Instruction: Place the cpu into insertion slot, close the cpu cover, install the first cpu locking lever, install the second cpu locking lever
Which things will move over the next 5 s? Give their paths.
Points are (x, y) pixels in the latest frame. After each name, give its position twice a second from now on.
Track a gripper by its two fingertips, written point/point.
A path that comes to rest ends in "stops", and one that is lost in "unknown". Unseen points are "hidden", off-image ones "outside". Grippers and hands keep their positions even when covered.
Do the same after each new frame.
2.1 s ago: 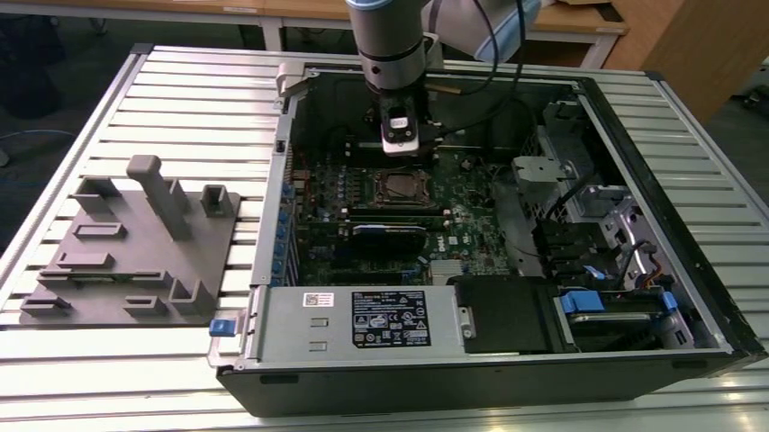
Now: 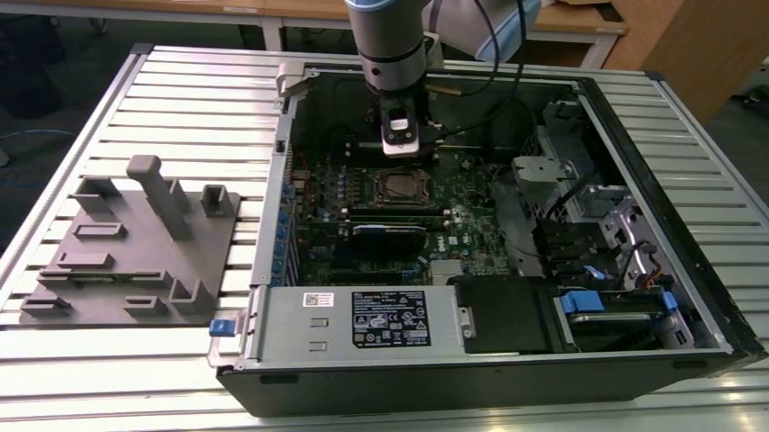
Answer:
gripper: (410, 163)/(410, 163) (410, 161)/(410, 161) (410, 161)/(410, 161) (410, 161)/(410, 160) (411, 156)/(410, 156) (410, 155)/(410, 155) (411, 152)/(410, 151) (411, 147)/(411, 147) stops

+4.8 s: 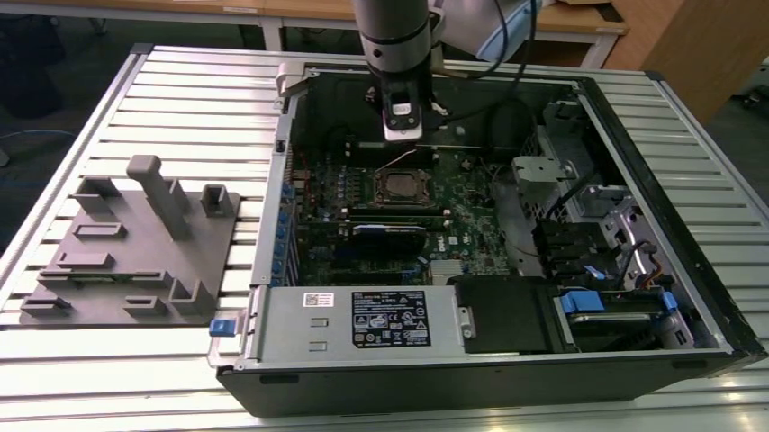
gripper: (413, 144)/(412, 144) (413, 146)/(413, 146) (414, 148)/(413, 148) (414, 150)/(413, 150) (414, 153)/(414, 152) (414, 154)/(414, 154) (413, 155)/(413, 155) stops

